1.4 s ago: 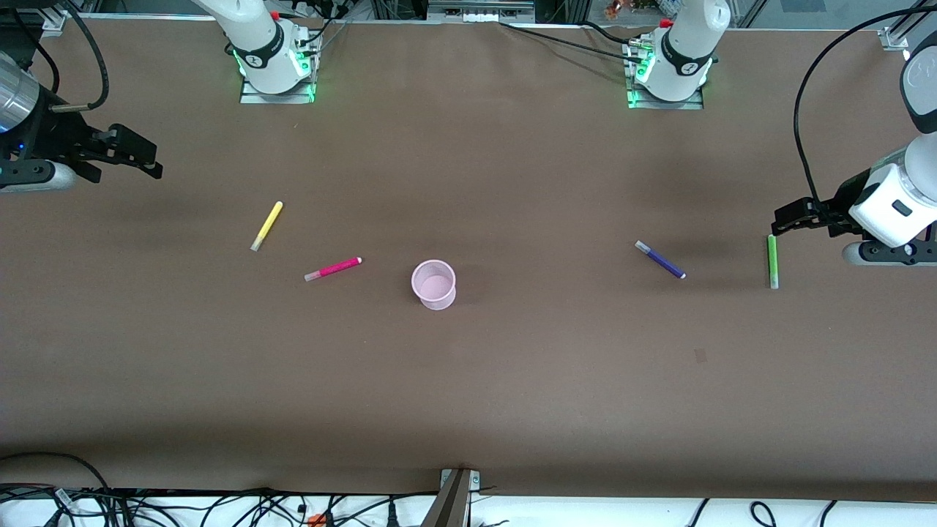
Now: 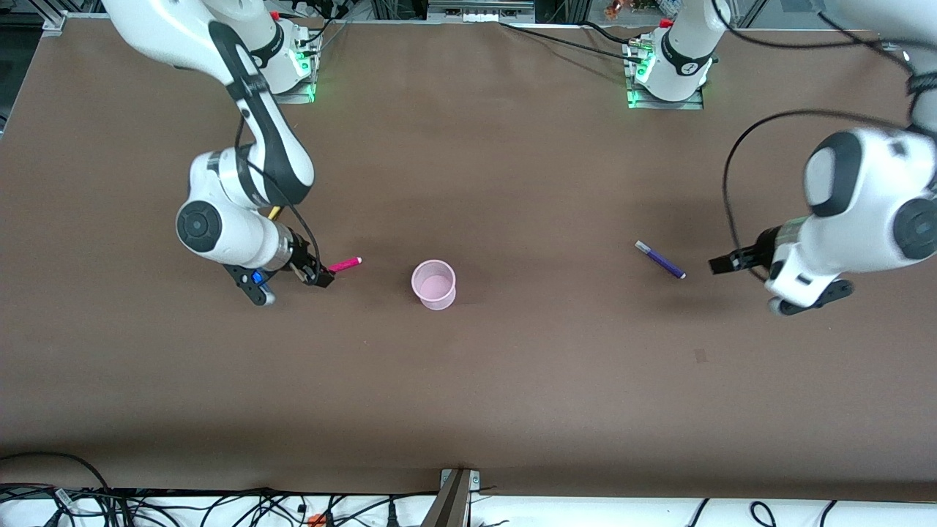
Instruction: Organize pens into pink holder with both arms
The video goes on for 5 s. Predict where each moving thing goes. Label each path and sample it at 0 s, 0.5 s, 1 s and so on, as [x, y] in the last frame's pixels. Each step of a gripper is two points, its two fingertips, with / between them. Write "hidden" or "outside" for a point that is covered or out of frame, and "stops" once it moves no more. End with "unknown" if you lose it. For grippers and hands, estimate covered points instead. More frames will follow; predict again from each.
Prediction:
pink pen: [334, 268] [334, 268] [337, 267] [357, 261] [414, 256] [428, 269] [441, 283] stops
purple pen: [660, 259] [660, 259] [660, 259] [660, 259] [660, 265] [679, 273] [698, 281] [636, 265] [556, 255] [491, 268] [461, 277]
robot's left gripper: [712, 264]/[754, 251] [676, 286]/[704, 262] [664, 279]/[684, 256] [664, 276]/[673, 266] [668, 280]/[672, 275] [695, 292]/[700, 286] [714, 302]/[719, 295] [667, 290]/[671, 282] [574, 273]/[579, 266] [501, 278]/[505, 271] [469, 284]/[474, 279]
robot's right gripper: [306, 247]/[330, 274] [332, 259]/[348, 281] [339, 262]/[346, 271] [363, 253]/[366, 259] [423, 246]/[425, 253] [444, 252]/[446, 259] [440, 251]/[446, 271] [367, 272]/[389, 297] [230, 273]/[269, 278] [124, 207]/[175, 206] [107, 197]/[161, 197]

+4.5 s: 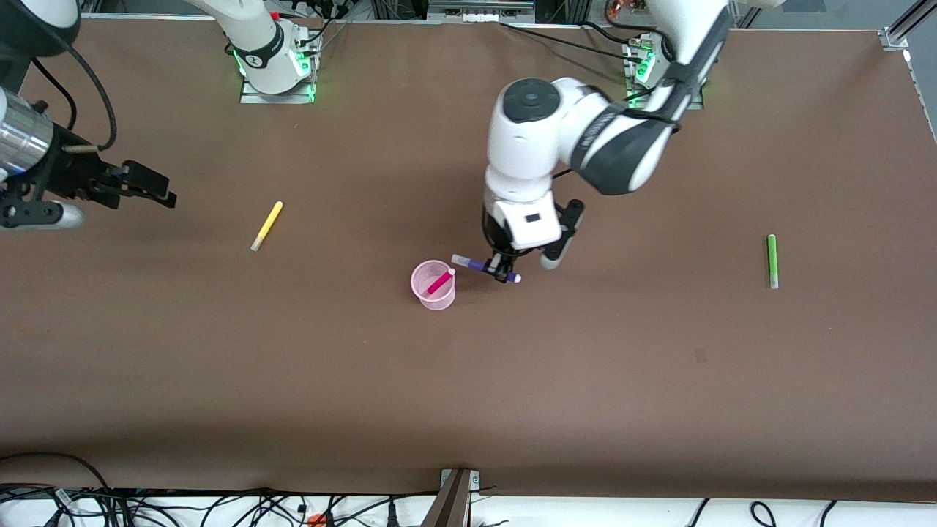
purple pen: [486, 269] [461, 277] [453, 280] [449, 281] [446, 282] [441, 281] [440, 281] [442, 288] hidden hidden [442, 288]
robot's left gripper: [498, 279]/[502, 272] [468, 284]/[473, 279] [460, 290]/[465, 285] [455, 292]/[460, 287] [454, 295]/[460, 290] [447, 292]/[453, 287] [447, 292]/[453, 288] [439, 298]/[460, 284] [464, 320]/[495, 292] [582, 292]/[625, 263] [708, 262]/[763, 249]
robot's right gripper: [120, 204]/[172, 203] [107, 197]/[162, 197] [104, 197]/[159, 197] [96, 200]/[153, 200] [86, 200]/[145, 201] [100, 205]/[158, 204] stops

